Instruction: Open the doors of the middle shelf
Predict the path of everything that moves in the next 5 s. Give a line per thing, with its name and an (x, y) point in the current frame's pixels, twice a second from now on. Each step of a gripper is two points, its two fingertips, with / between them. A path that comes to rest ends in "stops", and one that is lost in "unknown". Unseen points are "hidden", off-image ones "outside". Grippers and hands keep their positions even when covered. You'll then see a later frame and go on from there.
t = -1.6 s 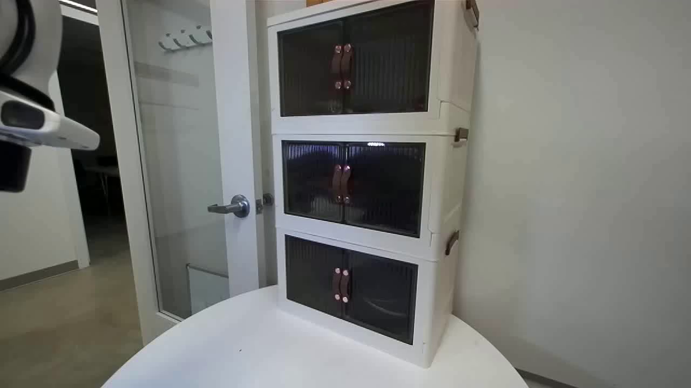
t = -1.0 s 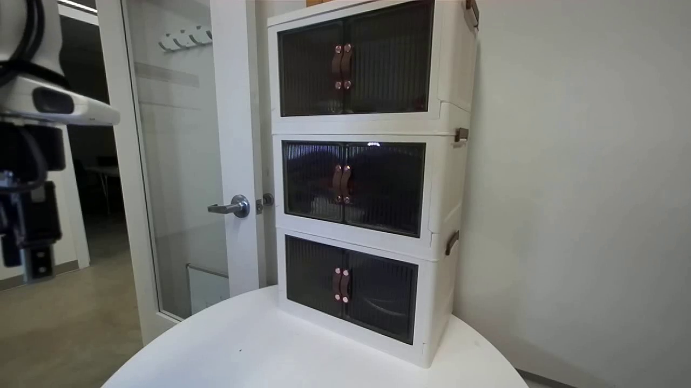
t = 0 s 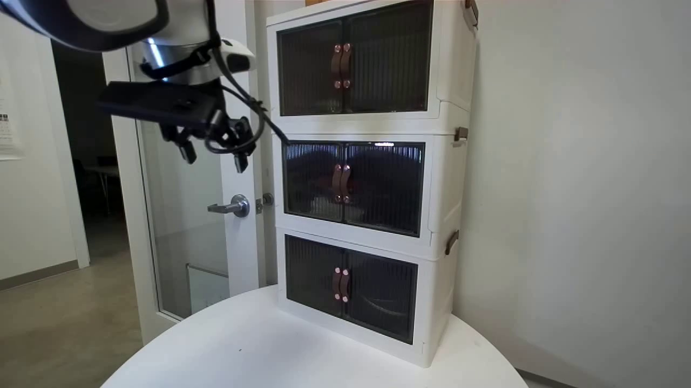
gripper: (241, 171)/(196, 164) (269, 165)/(224, 153) (301, 196)/(257, 184) (302, 193)/(259, 182) (325, 182)/(284, 172) (325, 175)/(286, 166) (344, 185)/(306, 178) (348, 189)/(311, 183) (345, 187)/(310, 181) (344, 188)/(309, 182) (336, 189)/(301, 183)

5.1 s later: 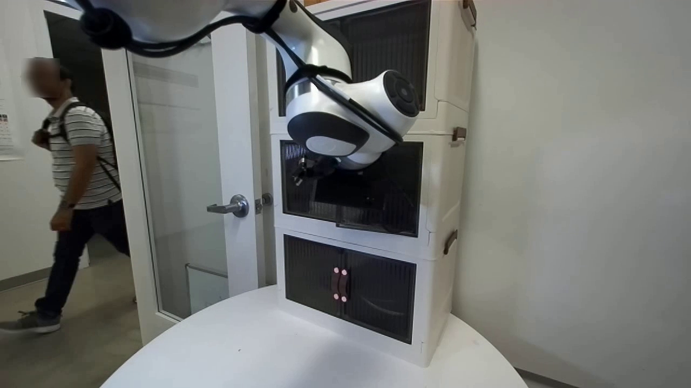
gripper: (334, 192)/(299, 185) (329, 194)/(293, 189) (330, 193)/(291, 188) (350, 198)/(302, 193) (383, 181)/(332, 179) (456, 172)/(396, 172) (418, 94)/(358, 120) (306, 46)/(252, 73) (266, 23)/(224, 48) (275, 105)/(250, 127) (293, 156)/(277, 167)

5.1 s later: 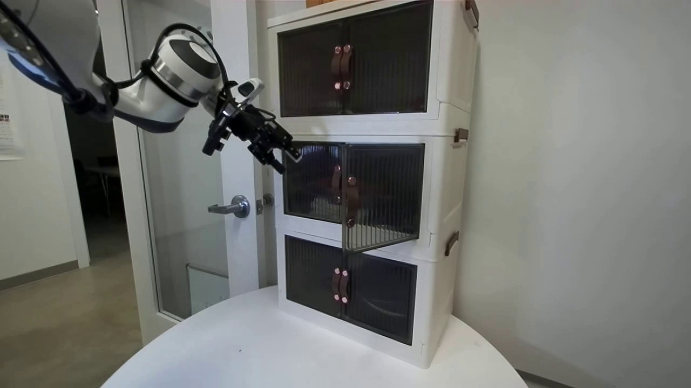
dark ribbed cabinet door with brown handle: (313, 181) (313, 181) (313, 181) (313, 181) (310, 182) (307, 183) (299, 184) (288, 185) (277, 185) stops
gripper: (298, 158)/(284, 170) (329, 172)/(321, 183) (343, 173)/(339, 184) (343, 173)/(339, 184) (346, 175)/(340, 186) (339, 184)/(333, 193) (327, 182)/(314, 188) (291, 181)/(269, 185) (264, 175)/(233, 179) (265, 142)/(228, 146) (257, 103)/(205, 99)

